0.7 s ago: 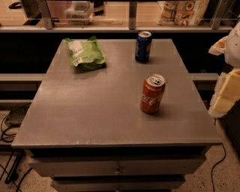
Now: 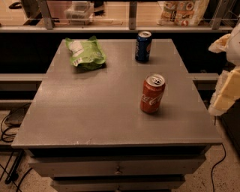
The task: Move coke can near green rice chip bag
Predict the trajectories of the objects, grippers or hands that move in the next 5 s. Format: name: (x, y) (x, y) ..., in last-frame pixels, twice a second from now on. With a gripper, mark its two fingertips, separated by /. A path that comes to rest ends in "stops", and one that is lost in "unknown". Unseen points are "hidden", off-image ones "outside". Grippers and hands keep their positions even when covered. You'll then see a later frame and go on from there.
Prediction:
red coke can: (153, 94) (153, 94) (153, 94) (153, 94) (152, 94) (151, 84) (150, 74) (148, 66) (142, 65) (132, 61) (118, 56)
robot gripper: (213, 112)/(210, 49) (198, 113)/(196, 53) (183, 114)/(182, 58) (167, 114)/(167, 64) (150, 114)/(151, 73) (147, 100)/(148, 65) (145, 85)/(145, 58) (141, 74)/(141, 52) (134, 72)/(136, 50) (123, 67)/(126, 47) (109, 60)/(112, 43)

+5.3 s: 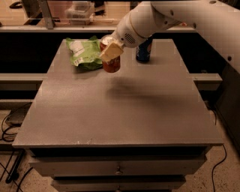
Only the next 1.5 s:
robot gripper: (101, 57)/(105, 40) (99, 59)/(104, 42) (98, 60)/(102, 44) (97, 61)/(101, 45)

